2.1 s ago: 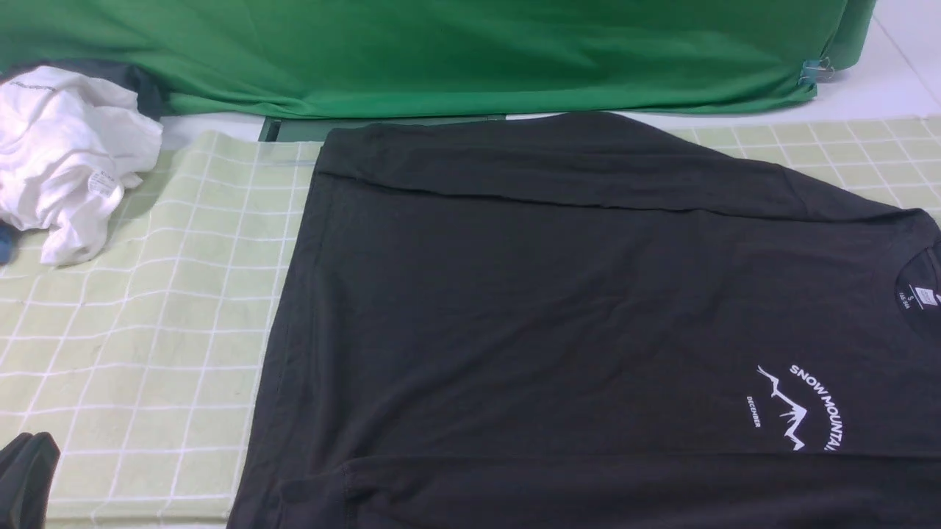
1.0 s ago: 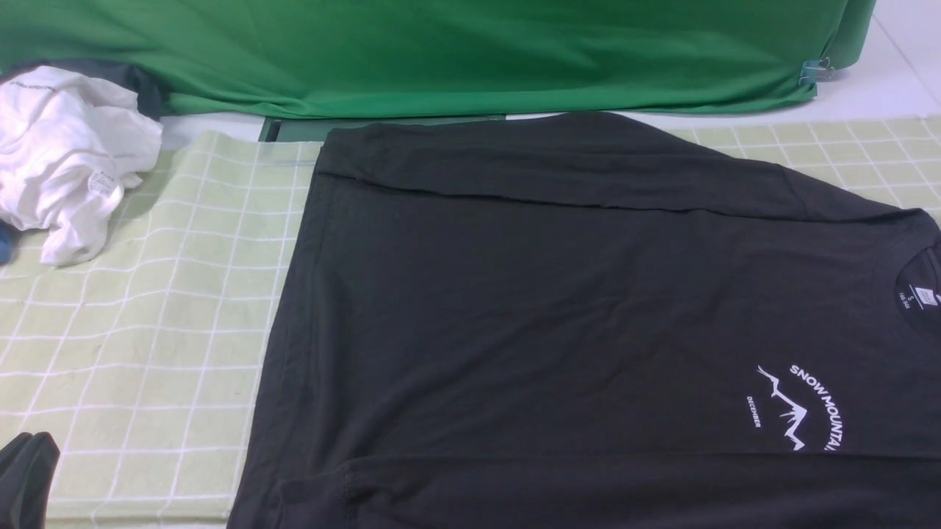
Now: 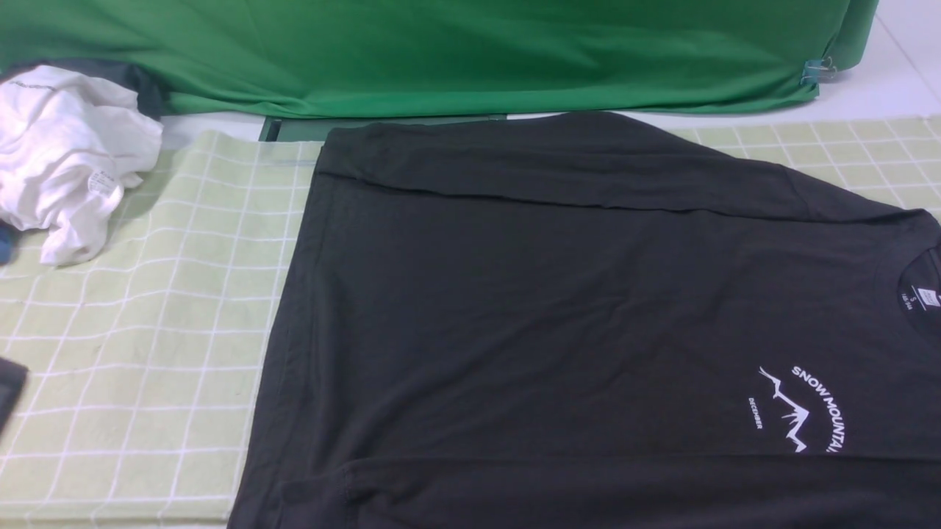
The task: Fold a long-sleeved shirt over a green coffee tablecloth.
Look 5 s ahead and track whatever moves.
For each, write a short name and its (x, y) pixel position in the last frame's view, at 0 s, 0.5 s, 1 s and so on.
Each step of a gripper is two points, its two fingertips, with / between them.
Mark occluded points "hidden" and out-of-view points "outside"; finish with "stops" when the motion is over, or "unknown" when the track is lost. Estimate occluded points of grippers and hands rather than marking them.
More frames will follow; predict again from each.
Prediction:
robot's left gripper: (8, 381)/(9, 378) (183, 428)/(188, 427) (286, 502)/(313, 502) (270, 501)/(322, 506) (308, 489)/(319, 489) (326, 391)/(328, 391) (330, 181)/(333, 181) (319, 227)/(322, 227) (281, 151)/(319, 142) (334, 181)/(360, 163) (342, 153)/(357, 141)

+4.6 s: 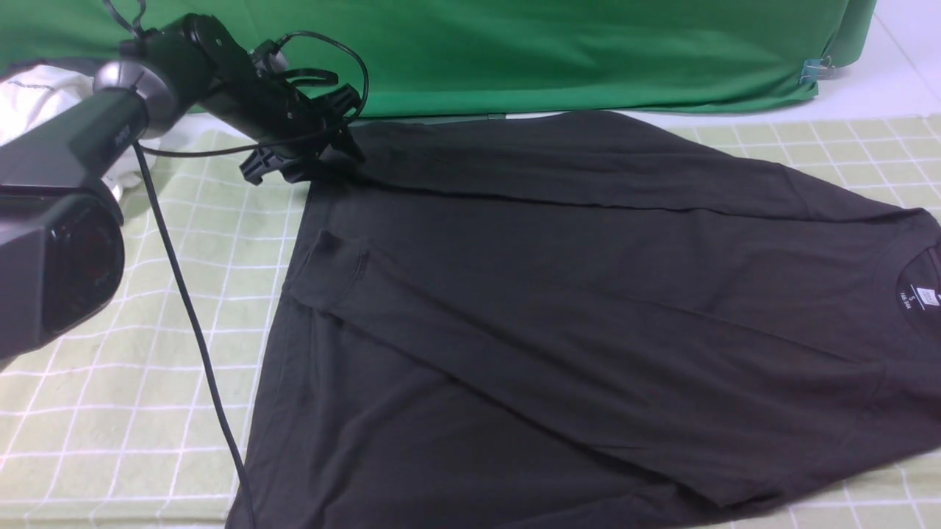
robot's left gripper: (337, 175)/(362, 157) (348, 155)/(353, 151) (326, 78)/(329, 76) (282, 259)/(286, 258) (273, 360)/(285, 356) (186, 402)/(254, 391) outside outside (218, 504)/(220, 503) (227, 493)/(229, 492) (223, 475)/(225, 474)
robot's right gripper: outside outside outside outside outside outside outside outside outside/(777, 499) (720, 523)/(733, 472) (728, 500)/(730, 494)

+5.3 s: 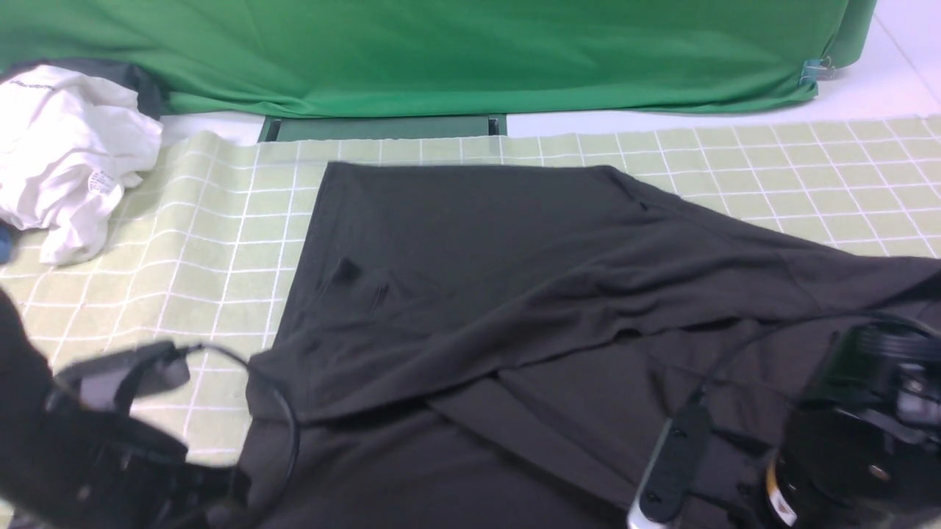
black long-sleeved shirt: (582, 366) (588, 351) (584, 303) (582, 266) (577, 254) (579, 248) (585, 248) stops
robot's left gripper: outside (231, 435)/(233, 434) (292, 242)/(293, 241) (316, 179)/(317, 178) (294, 176)/(295, 175) (284, 147)/(301, 134) (252, 40)/(284, 20) (285, 137)/(286, 137) (318, 205)/(319, 205) stops
robot's right gripper: outside (756, 456)/(759, 452) (715, 260)/(718, 257) (653, 171)/(656, 169) (641, 185)/(647, 181) (636, 168)/(671, 155) (708, 65)/(717, 61) (835, 78)/(835, 78) outside (935, 282)/outside outside

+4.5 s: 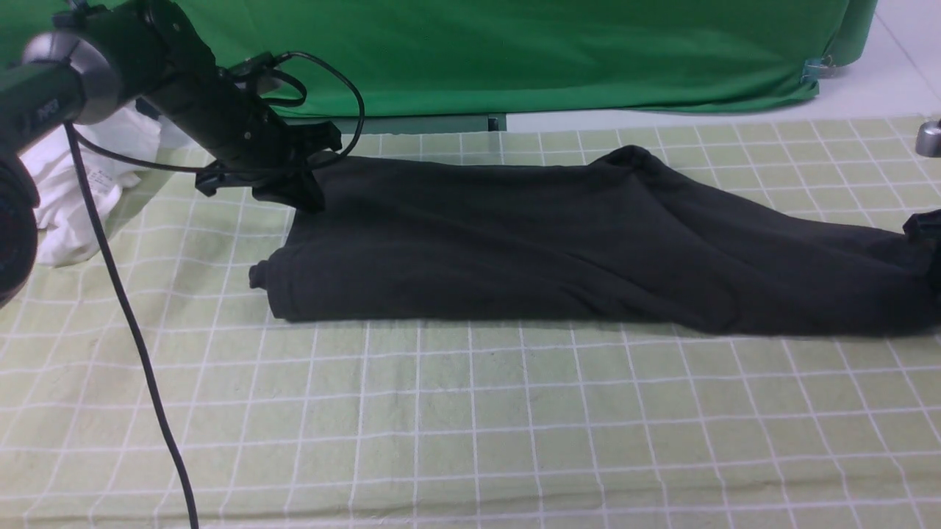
black long-sleeved shirt: (585, 248) (588, 249) (591, 250) (592, 247) (590, 242) (588, 237) (554, 242) (519, 248) stops
robot's left gripper: (320, 203)/(321, 203) (323, 205)/(324, 205) (323, 206)/(324, 205) (326, 197)/(327, 197) (308, 161)/(310, 160) (294, 143)/(295, 142) (292, 143)/(294, 143) (289, 144)/(290, 144) (286, 148)/(287, 147) (274, 275)/(276, 274) (324, 306)/(362, 304)
robot's right gripper: (935, 282)/outside outside (912, 275)/outside (926, 274)/(930, 274) outside (672, 94)/(675, 95) (415, 184)/(419, 185) (353, 200)/(398, 206) (559, 164)/(613, 156) (639, 264)/(693, 248) (650, 339)/(699, 319)

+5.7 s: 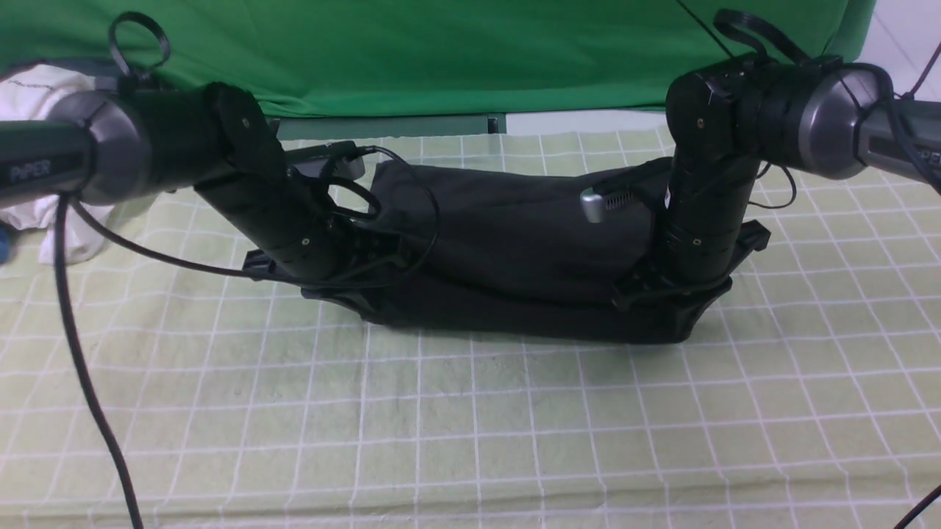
black long-sleeved shirt: (525, 254) (561, 323) (569, 341) (569, 341) (569, 357) (569, 377) (569, 387) stops
robot's left gripper: (374, 304)/(376, 304) (323, 461)/(325, 461) (341, 397)/(351, 396) (387, 403)/(429, 402) (427, 434)/(432, 434) (424, 485)/(430, 486) (372, 441)/(407, 447) (378, 382)/(426, 388) (392, 364)/(424, 367) (399, 333)/(430, 336) (400, 314)/(431, 317)
robot's right gripper: (671, 328)/(674, 327) (746, 387)/(749, 385) (739, 407)/(743, 406) (738, 407)/(742, 405) (757, 412)/(761, 410) (761, 418)/(775, 410) (770, 412)/(821, 384) (761, 400)/(762, 399) (765, 425)/(766, 425) (940, 337)/outside (919, 388)/(924, 384)

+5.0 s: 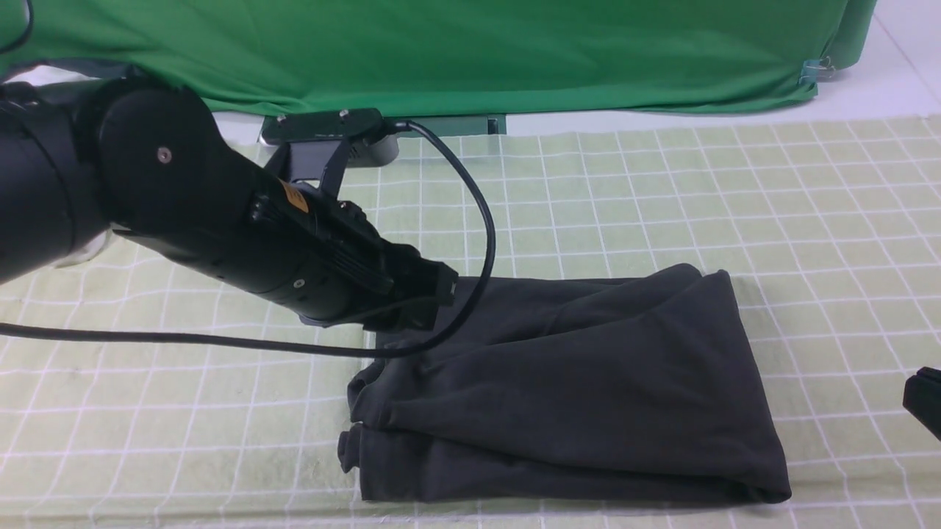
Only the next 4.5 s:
robot's left gripper: (400, 314)/(431, 317) (401, 293)/(432, 297) (396, 285)/(427, 290) (396, 285)/(426, 290) (313, 234)/(315, 235) (207, 331)/(208, 332) (177, 366)/(179, 367) (42, 405)/(45, 405) (55, 444)/(58, 445) (46, 446)/(48, 447)
robot's right gripper: (919, 388)/(924, 384) (916, 387)/(926, 380) outside outside outside stops

